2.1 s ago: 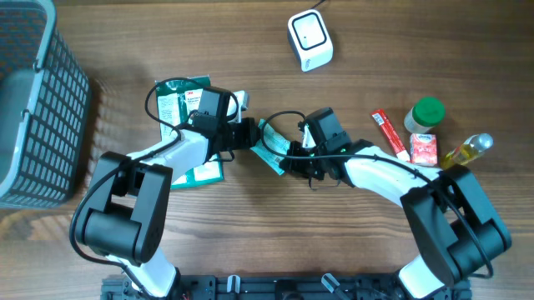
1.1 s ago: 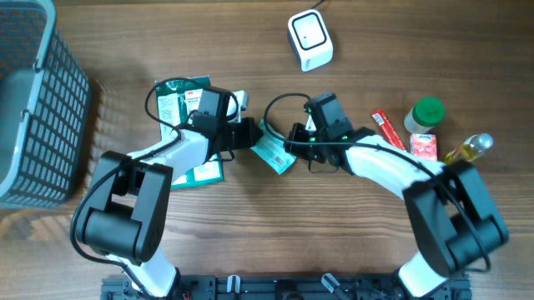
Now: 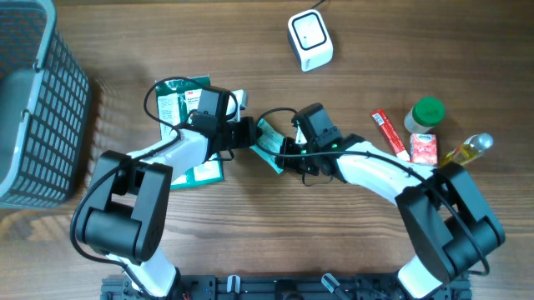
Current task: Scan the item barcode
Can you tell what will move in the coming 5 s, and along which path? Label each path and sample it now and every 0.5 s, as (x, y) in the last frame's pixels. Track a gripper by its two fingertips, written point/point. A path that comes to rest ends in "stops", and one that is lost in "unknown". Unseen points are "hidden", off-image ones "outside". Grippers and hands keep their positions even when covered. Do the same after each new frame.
robot's left gripper: (258, 133)/(260, 133) (258, 133)/(260, 133) (258, 133)/(260, 133) (259, 133)/(260, 132) (253, 118)/(253, 118) (233, 136)/(233, 136) (239, 141)/(239, 141) (248, 144)/(248, 144) (248, 147)/(248, 147) (251, 142)/(252, 142) (251, 142)/(253, 142)
robot's right gripper: (277, 161)/(277, 161) (292, 139)/(292, 139) (289, 143)/(289, 143) (298, 152)/(298, 152) (303, 161)/(304, 161) (306, 144)/(315, 146) (305, 126)/(306, 126) (305, 129)/(305, 129) (303, 131)/(303, 131) (295, 163)/(295, 163) (270, 180)/(273, 181)

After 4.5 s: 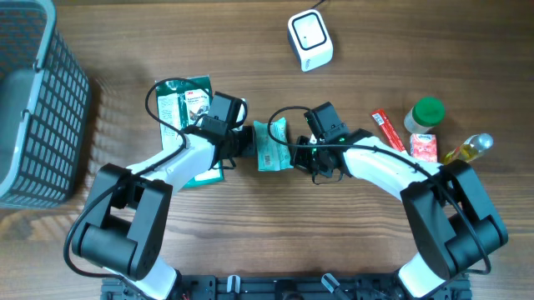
robot's left gripper: (251, 142)/(252, 142) (251, 142)/(253, 142) (244, 137)/(255, 137) (247, 133)/(255, 133) (248, 131)/(248, 131) (239, 149)/(239, 149) stops
robot's right gripper: (295, 163)/(295, 163) (270, 180)/(273, 181) (275, 166)/(283, 168) (297, 137)/(297, 137) (302, 152)/(303, 152) (296, 151)/(305, 153) (286, 148)/(310, 153) (301, 134)/(316, 139) (283, 147)/(295, 153) (266, 143)/(276, 147) (270, 145)/(271, 145)

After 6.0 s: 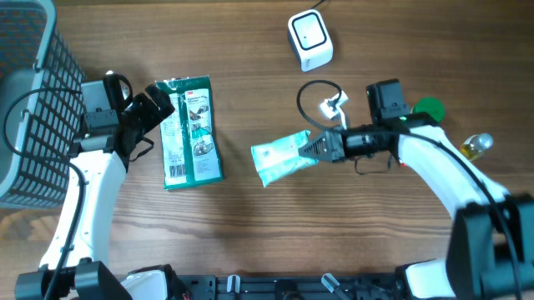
small teal wipes packet: (285, 157) (312, 124) (340, 91) (356, 71) hidden hidden hidden hidden hidden (329, 108) (332, 136)
robot's right gripper: (301, 153)/(302, 153) (308, 164)/(309, 163) (327, 144)/(329, 143) (361, 60)/(363, 59) (325, 32)/(327, 30) (328, 13)/(330, 11) (299, 43)/(301, 42) (294, 47)/(296, 45) (296, 50)/(298, 49) (334, 82)/(336, 81) (326, 122)/(326, 122)

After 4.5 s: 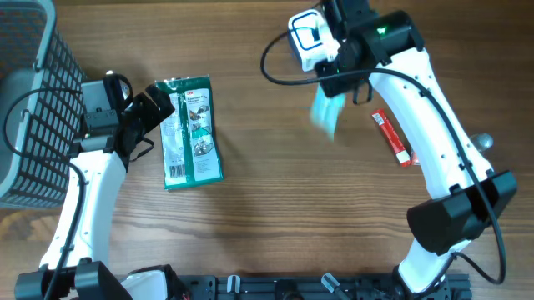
small teal wipes packet: (329, 108) (332, 136) (340, 154) (350, 157) (350, 157) (350, 157) (351, 157) (353, 155) (355, 155) hidden hidden
robot's right gripper: (334, 82)/(336, 81) (326, 122)/(326, 122) (343, 145)/(344, 145) (328, 157)/(328, 157) (314, 148)/(319, 149) (295, 149)/(295, 149) (293, 151)/(293, 151) (322, 163)/(322, 163) (340, 160)/(340, 161) (370, 163)/(371, 163) (266, 161)/(289, 163)

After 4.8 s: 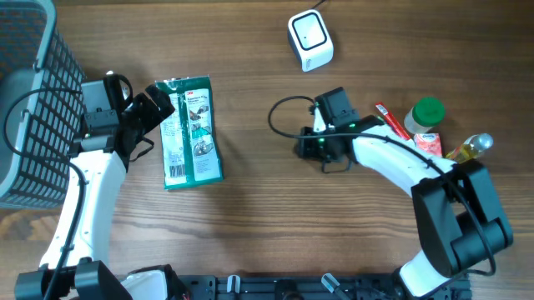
green 3M gloves package: (189, 133) (189, 133) (189, 133) (189, 133) (189, 133) (190, 132) (224, 142) (244, 149) (243, 153) stops
robot's left gripper: (135, 122)/(166, 98) (136, 122)/(166, 98) (136, 122)/(166, 98) (133, 112)/(164, 89) (149, 104)/(149, 104) (168, 135)/(168, 135) (210, 145)/(210, 145) (222, 147)/(222, 147) (222, 152)/(222, 152) stops
robot's right gripper: (291, 149)/(302, 151) (258, 160)/(292, 160) (259, 157)/(295, 157) (261, 157)/(297, 158) (261, 156)/(296, 156) (261, 156)/(296, 156) (261, 157)/(296, 157) (256, 168)/(276, 172) (243, 171)/(254, 175) (239, 171)/(247, 173) (238, 175)/(243, 176)

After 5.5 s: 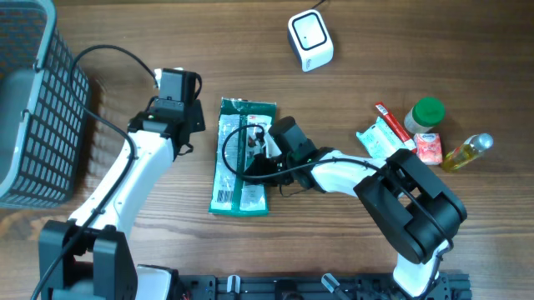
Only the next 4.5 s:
green 3M gloves package: (243, 157) (260, 150) (278, 143) (303, 103) (270, 67) (279, 23) (296, 3) (290, 17) (262, 24) (260, 15)
robot's left gripper: (179, 113)/(185, 112) (148, 119)/(189, 111) stops
robot's right gripper: (244, 178)/(245, 178) (272, 162)/(272, 162) (284, 167)/(284, 167) (319, 143)/(319, 142) (295, 83)/(295, 82) (285, 14)/(285, 13) outside (292, 27)/(292, 26) (283, 44)/(283, 43) (304, 62)/(304, 61)

